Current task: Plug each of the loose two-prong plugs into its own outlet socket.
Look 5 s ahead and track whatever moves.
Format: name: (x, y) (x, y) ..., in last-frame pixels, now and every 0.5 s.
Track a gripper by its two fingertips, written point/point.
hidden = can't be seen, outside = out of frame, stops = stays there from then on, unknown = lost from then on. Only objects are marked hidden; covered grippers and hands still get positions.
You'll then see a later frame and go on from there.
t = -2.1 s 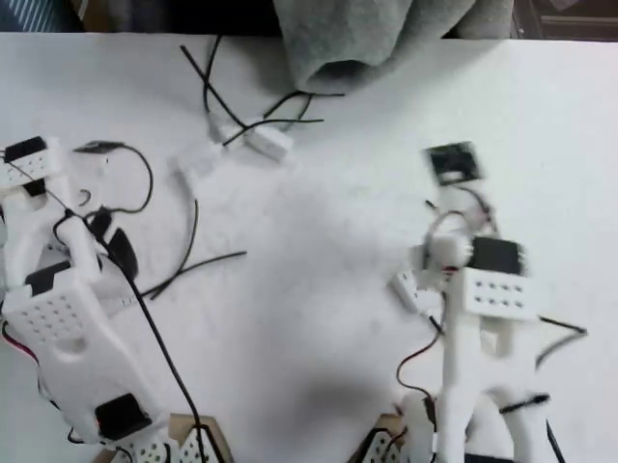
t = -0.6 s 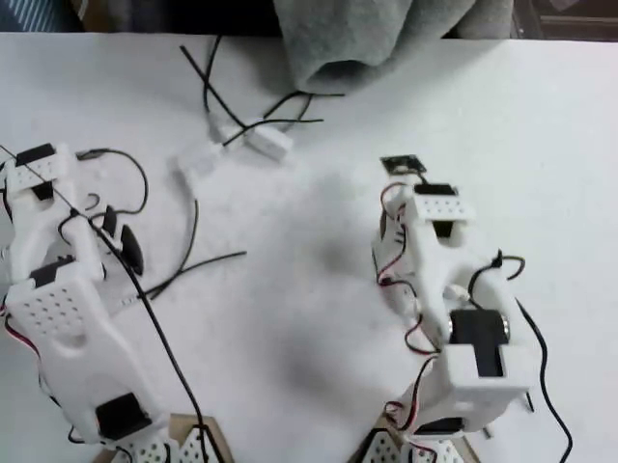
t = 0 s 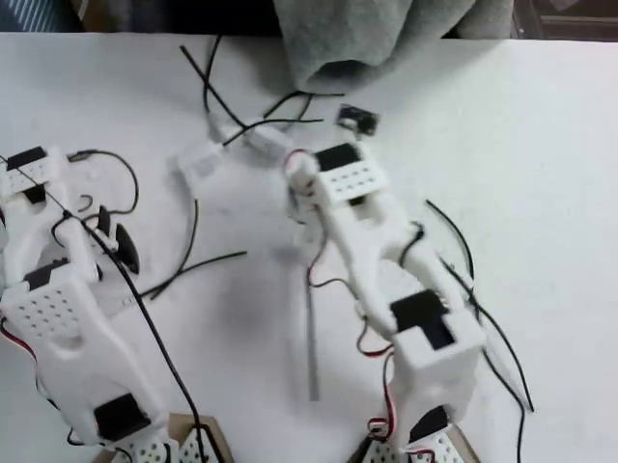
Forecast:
white outlet socket with black cord: (309, 265) (276, 268) stops
white two-prong plug with black cord: (147, 292) (147, 292) (147, 292) (147, 292) (147, 292) (147, 292) (146, 292) (129, 278) (97, 253) (159, 265) (138, 251)
left gripper: (135, 273)/(102, 278) (135, 273)/(102, 278) (128, 270)/(97, 276) (119, 278)/(89, 284) (117, 295)/(91, 291) (120, 315)/(102, 294) (119, 319)/(108, 298) (101, 305)/(94, 291) (68, 285)/(60, 272) (150, 301)/(135, 297) (148, 287)/(133, 287)
right gripper: (298, 228)/(323, 224) (276, 243)/(301, 251) (348, 180)/(379, 185) (413, 180)/(445, 188) (434, 212)/(465, 222) (429, 236)/(458, 246) (426, 247)/(455, 257) stops

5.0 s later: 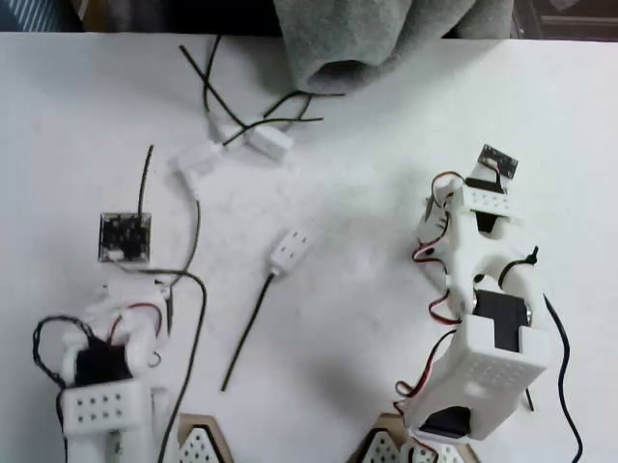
white two-prong plug with black cord: (138, 251) (150, 265) (163, 279) (168, 285) (168, 284) (166, 282) (165, 281) (163, 280) (162, 282) (160, 284) (157, 247)
left gripper: (148, 287)/(133, 287) (158, 298)/(143, 296) (168, 308)/(153, 306) (173, 317)/(158, 309) (177, 322)/(159, 308) (182, 322)/(158, 306) (186, 322)/(158, 305) (187, 322)/(158, 305) (181, 322)/(158, 309) (175, 322)/(158, 312) (168, 283)/(155, 274)

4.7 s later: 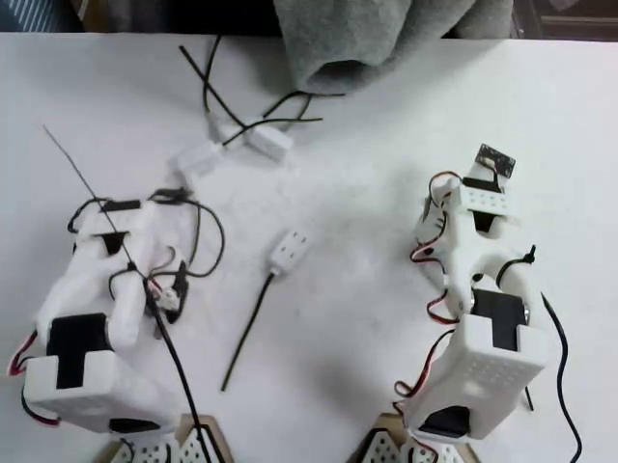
white two-prong plug with black cord: (159, 285) (156, 223) (163, 187) (177, 169) (190, 151) (190, 155) (168, 176) (162, 181) (164, 195) (186, 212) (185, 213)
left gripper: (173, 322)/(158, 313) (165, 257)/(152, 248) (179, 219)/(167, 209) (207, 198)/(197, 189) (236, 178)/(226, 168) (239, 152)/(230, 161) (216, 164)/(211, 175) (210, 168)/(205, 179) (207, 169)/(203, 181) (230, 177)/(222, 187) (228, 177)/(221, 187)
right gripper: (425, 248)/(453, 258) (425, 248)/(453, 258) (425, 248)/(453, 258) (425, 248)/(453, 258) (425, 248)/(453, 258) (412, 235)/(439, 243) (343, 198)/(368, 194) (263, 215)/(283, 202) (248, 185)/(269, 173) (302, 150)/(324, 143) (306, 156)/(327, 147)

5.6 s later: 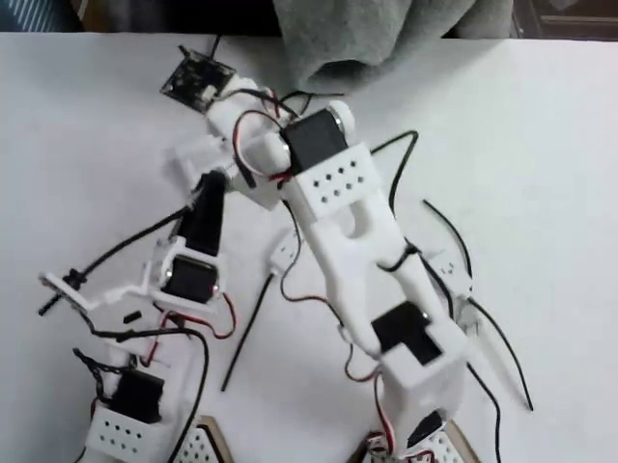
white outlet socket with black cord: (278, 268) (278, 268) (278, 268) (278, 268) (278, 268) (278, 268) (283, 274) (287, 277) stops
white two-prong plug with black cord: (179, 214) (187, 224) (179, 220) (201, 198) (234, 208) (254, 217) (267, 222) (275, 228) stops
left gripper: (216, 173)/(210, 183) (219, 172)/(213, 182) (213, 174)/(208, 183) (244, 185)/(234, 191) (274, 214)/(263, 219) (290, 234)/(281, 239) (302, 245)/(292, 251) (308, 254)/(299, 260) stops
right gripper: (255, 191)/(273, 176) (260, 168)/(279, 153) (389, 155)/(413, 150) (437, 235)/(461, 235) (434, 278)/(457, 278) (428, 294)/(451, 294) stops

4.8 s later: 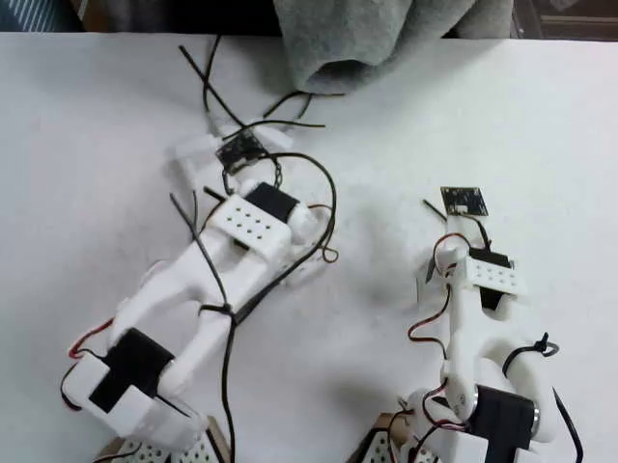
white outlet socket with black cord: (288, 278) (288, 278) (288, 277) (288, 277) (292, 285) (288, 281) (290, 280) (292, 280) hidden (273, 267) (280, 273)
white two-prong plug with black cord: (272, 231) (277, 231) (277, 228) (276, 226) (285, 231) (289, 235) (296, 236) (299, 235) (288, 228) (287, 231) (302, 233)
left gripper: (307, 257)/(297, 263) (308, 258)/(298, 264) (308, 256)/(298, 262) (307, 254)/(297, 260) (314, 264)/(304, 271) (316, 265)/(305, 272) (315, 271)/(304, 270) (318, 278)/(303, 267) (334, 291)/(301, 260) (278, 302)/(292, 264) (275, 302)/(303, 280)

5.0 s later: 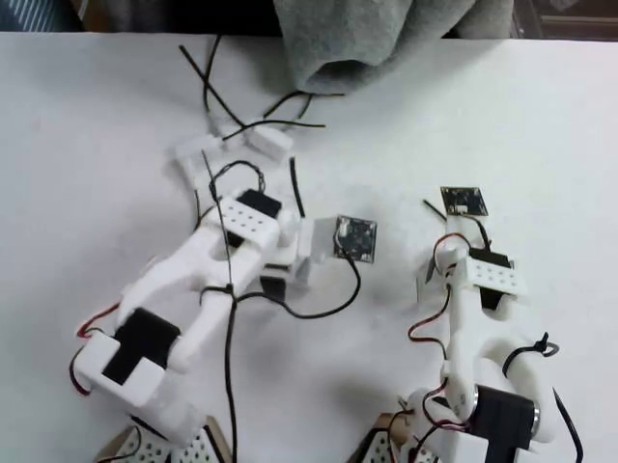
white outlet socket with black cord: (280, 273) (282, 267) hidden hidden hidden (185, 142) stops
white two-prong plug with black cord: (302, 233) (300, 212) (295, 154) (202, 94) (174, 96) (183, 101) stops
joined white plug and socket with black cords: (196, 158) (196, 158) (196, 158) (196, 158) (196, 158) (205, 179) stops
left gripper: (275, 302)/(303, 280) (279, 284)/(303, 272) (301, 216)/(311, 207) (235, 142)/(226, 137) (200, 137)/(189, 130) (212, 143)/(187, 125) (149, 104)/(108, 101) (166, 168)/(125, 165) (183, 231)/(141, 229) (197, 282)/(156, 281) (200, 284)/(164, 287)
right gripper: (428, 294)/(451, 294) (428, 294)/(451, 294) (428, 294)/(451, 294) (425, 295)/(449, 295) (425, 295)/(448, 295) (425, 295)/(448, 295) (425, 295)/(448, 295) (429, 288)/(451, 282) (432, 281)/(455, 269) (437, 272)/(460, 255) (443, 258)/(469, 241)

